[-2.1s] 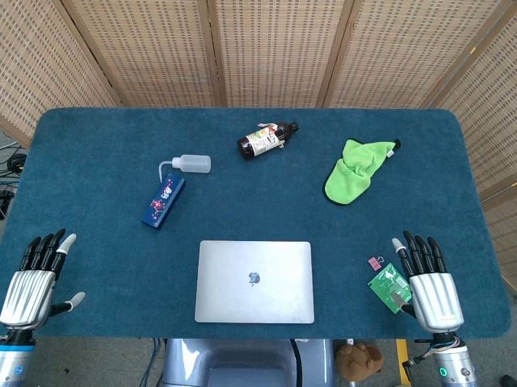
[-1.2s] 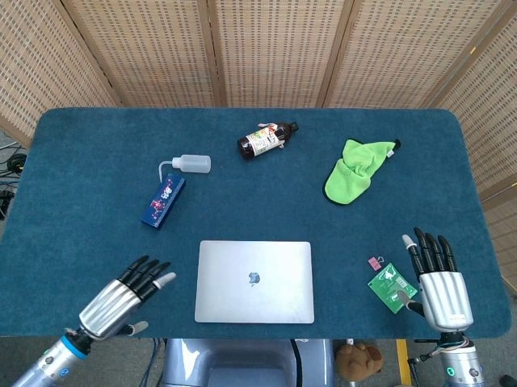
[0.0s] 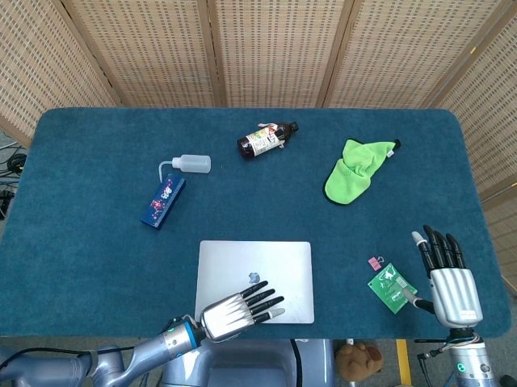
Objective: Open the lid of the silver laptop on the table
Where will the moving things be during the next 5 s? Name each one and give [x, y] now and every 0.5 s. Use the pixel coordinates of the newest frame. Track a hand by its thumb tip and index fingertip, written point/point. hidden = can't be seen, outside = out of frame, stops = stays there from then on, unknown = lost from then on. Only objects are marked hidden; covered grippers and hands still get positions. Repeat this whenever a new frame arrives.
silver laptop: [254, 281] [254, 281] [254, 281] [256, 278] [258, 265] [260, 250] [260, 243] [258, 239] [256, 237] stops
left robot hand: [249, 327]/[284, 310] [254, 325]/[290, 306] [257, 323]/[293, 303] [258, 320]/[294, 300] [258, 306]/[293, 287] [259, 280]/[293, 257] [258, 266]/[290, 239] [255, 260]/[285, 232] [253, 257]/[282, 228] [250, 255]/[279, 226] [244, 248]/[271, 217]
right robot hand: [403, 290]/[414, 233] [405, 290]/[415, 233] [406, 290]/[417, 233] [407, 290]/[419, 232] [407, 290]/[419, 232] [399, 294]/[406, 236] [365, 297]/[359, 258] [327, 297]/[311, 279] [313, 294]/[295, 278] [312, 292]/[293, 272] [311, 290]/[294, 271]

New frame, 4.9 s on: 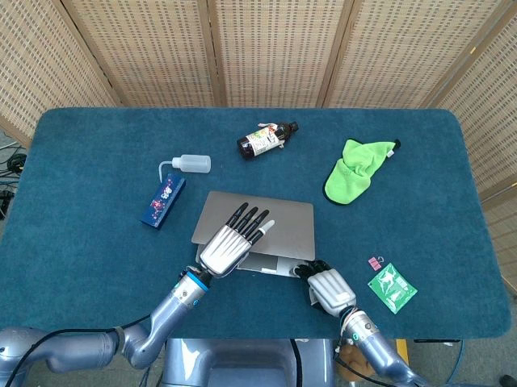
silver laptop: [254, 234] [255, 233] [256, 233] [257, 232] [259, 225] [259, 220] [260, 218] stops
left robot hand: [246, 251]/[273, 221] [239, 235]/[263, 203] [237, 219]/[259, 185] [236, 199]/[254, 162] [231, 182]/[245, 141] [225, 173]/[237, 130] [222, 168]/[233, 126] [223, 164]/[234, 121] [222, 161]/[230, 117] [215, 163]/[225, 118] [197, 170]/[212, 120]
right robot hand: [311, 290]/[293, 271] [312, 289]/[295, 271] [313, 289]/[295, 272] [313, 289]/[294, 272] [312, 289]/[294, 272] [312, 288]/[292, 272] [311, 288]/[292, 272] [312, 288]/[293, 272] [313, 288]/[295, 272] [318, 284]/[301, 268] [334, 268]/[316, 247]

